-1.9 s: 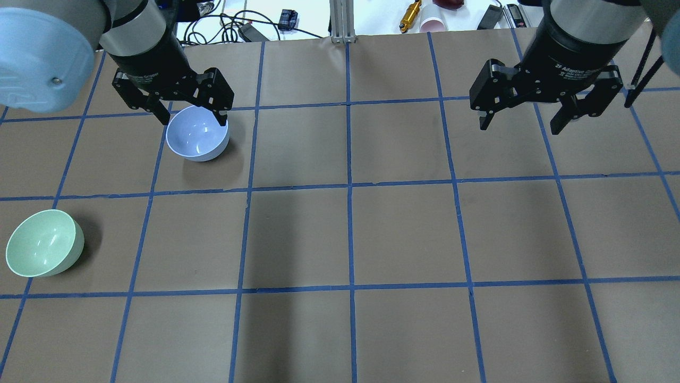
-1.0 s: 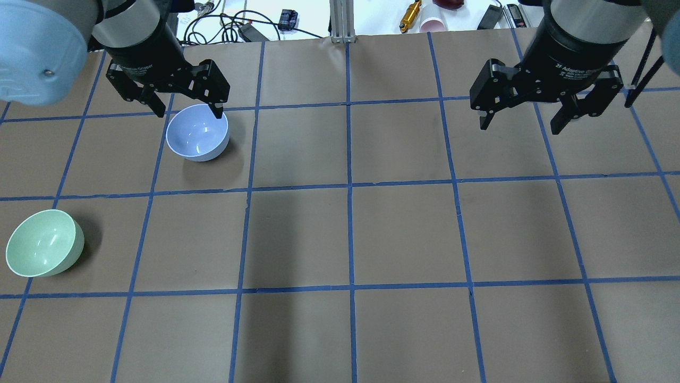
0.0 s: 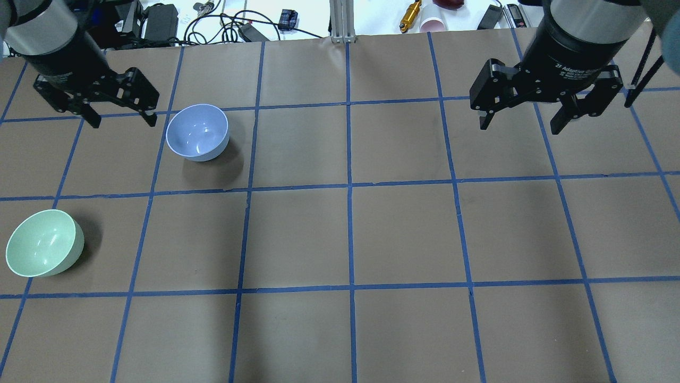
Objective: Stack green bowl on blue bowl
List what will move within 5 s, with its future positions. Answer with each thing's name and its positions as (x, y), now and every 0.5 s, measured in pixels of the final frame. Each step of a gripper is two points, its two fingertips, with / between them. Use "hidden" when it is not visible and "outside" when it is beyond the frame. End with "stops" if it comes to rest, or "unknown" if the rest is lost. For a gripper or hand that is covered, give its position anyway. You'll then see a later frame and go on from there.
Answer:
robot's left gripper: (103, 124)/(155, 123) (35, 164)/(83, 158) outside/(38, 204) outside/(28, 226) outside/(31, 232) (2, 241)/(36, 239) (12, 245)/(44, 244) (17, 247)/(48, 246) (32, 250)/(46, 249) (37, 249)/(41, 249) (39, 245)/(43, 245)

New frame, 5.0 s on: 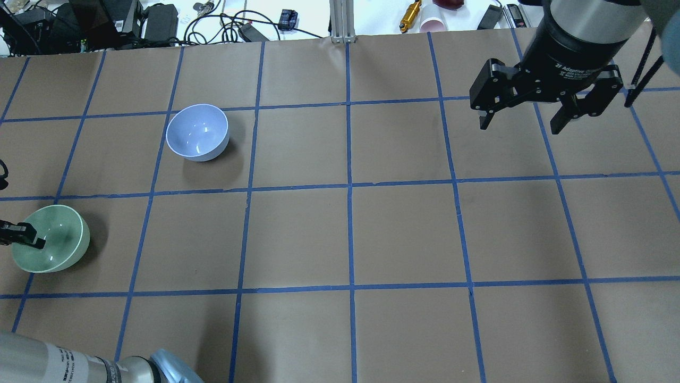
green bowl: (50, 238) (51, 232) (38, 215) (57, 171) (113, 129) (171, 109) (192, 118) (194, 121) (192, 121) (194, 124) (193, 129)
robot's left gripper: (39, 245)/(43, 245) (39, 243)/(41, 242) (25, 228)/(28, 227) (30, 189)/(33, 188) (99, 134)/(102, 133) (160, 121)/(164, 120) (182, 127)/(185, 127) (171, 130)/(174, 130) (170, 129)/(173, 129) (165, 129)/(177, 128) (146, 121)/(181, 119)

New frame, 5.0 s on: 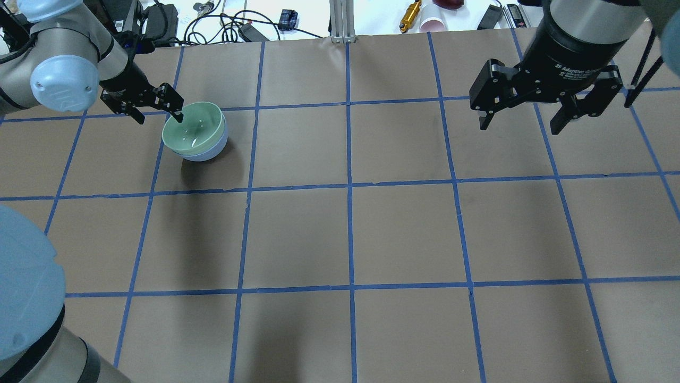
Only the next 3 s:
robot's left gripper: (146, 121)/(181, 119) (149, 116)/(189, 114) (163, 107)/(209, 110) (161, 108)/(212, 112) (147, 106)/(200, 109) (141, 105)/(194, 107) (137, 103)/(191, 105)

